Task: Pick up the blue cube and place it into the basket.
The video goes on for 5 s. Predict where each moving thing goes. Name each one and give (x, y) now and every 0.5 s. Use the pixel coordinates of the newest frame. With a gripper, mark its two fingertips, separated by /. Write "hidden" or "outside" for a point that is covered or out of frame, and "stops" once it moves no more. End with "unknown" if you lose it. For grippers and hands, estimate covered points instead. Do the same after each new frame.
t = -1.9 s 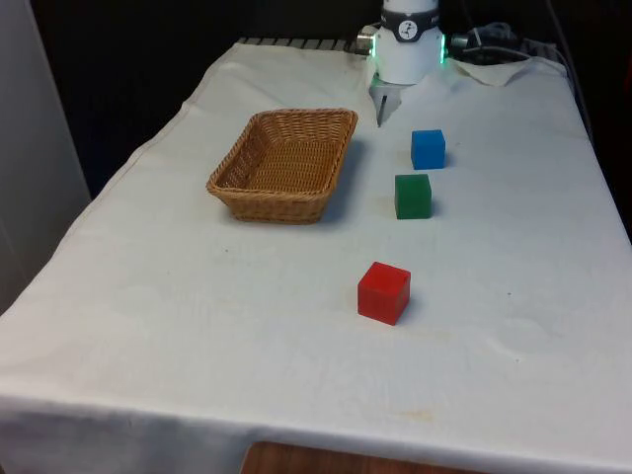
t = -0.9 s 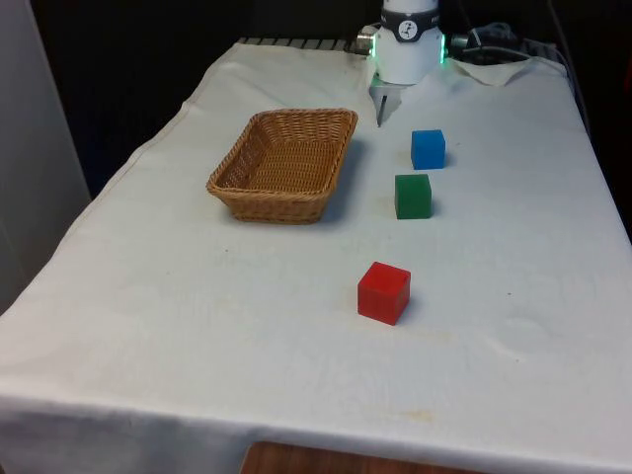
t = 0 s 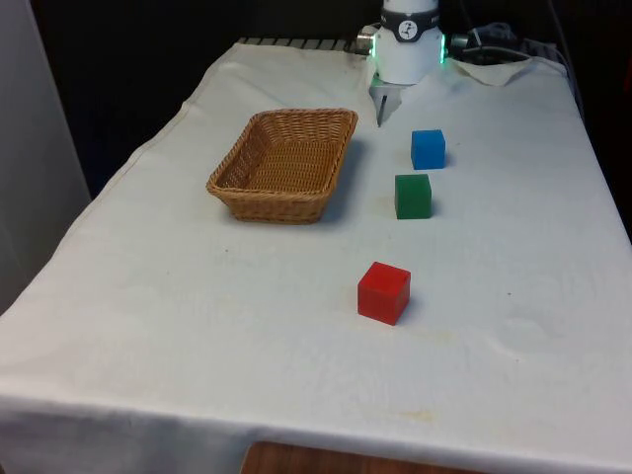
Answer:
black two-finger gripper: outside outside outside outside outside (423, 58)/(484, 57) (421, 75)/(481, 73) (419, 92)/(478, 90) (417, 110)/(475, 107) (415, 117)/(472, 113) (411, 132)/(467, 128)

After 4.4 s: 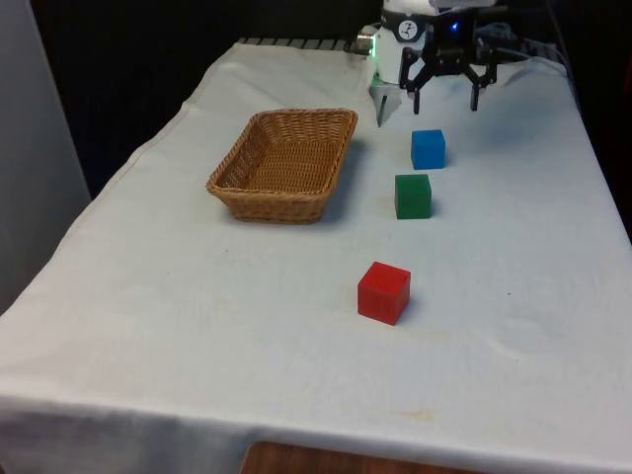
blue cube: (428, 149) (428, 149) (428, 149) (428, 149) (428, 149) (428, 149) (428, 149) (428, 145) (427, 123) (425, 105) (419, 103)
black two-finger gripper: (416, 114)/(473, 110) (411, 129)/(468, 125) (407, 140)/(463, 136) (403, 146)/(457, 142) (400, 153)/(455, 149) (400, 154)/(454, 150) (405, 157)/(449, 153) (411, 155)/(444, 152) (410, 133)/(444, 130) (408, 116)/(443, 112) (402, 113)/(438, 110)

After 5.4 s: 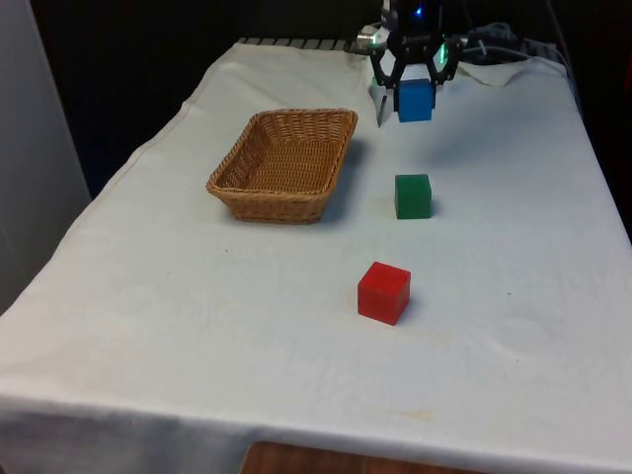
blue cube: (415, 101) (392, 104) (369, 106) (345, 111) (321, 115) (302, 117) (294, 123) (293, 139) (294, 144) (295, 148) (295, 150)
black two-finger gripper: (397, 111)/(433, 108) (374, 113)/(410, 111) (351, 116)/(387, 114) (327, 120)/(363, 119) (304, 123)/(339, 124) (286, 125)/(320, 127) (278, 129)/(313, 133) (278, 144)/(311, 149) (273, 145)/(314, 151) (269, 146)/(318, 153) (266, 137)/(319, 143)

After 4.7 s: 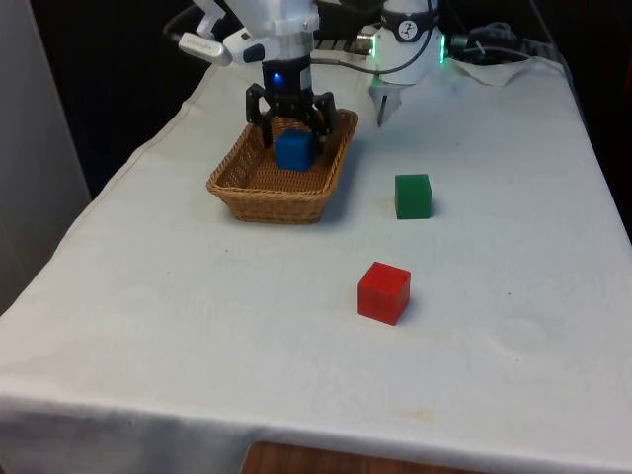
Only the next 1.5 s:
black two-finger gripper: (268, 146)/(319, 154) (264, 131)/(319, 136) (261, 116)/(319, 118) (265, 101)/(326, 99)

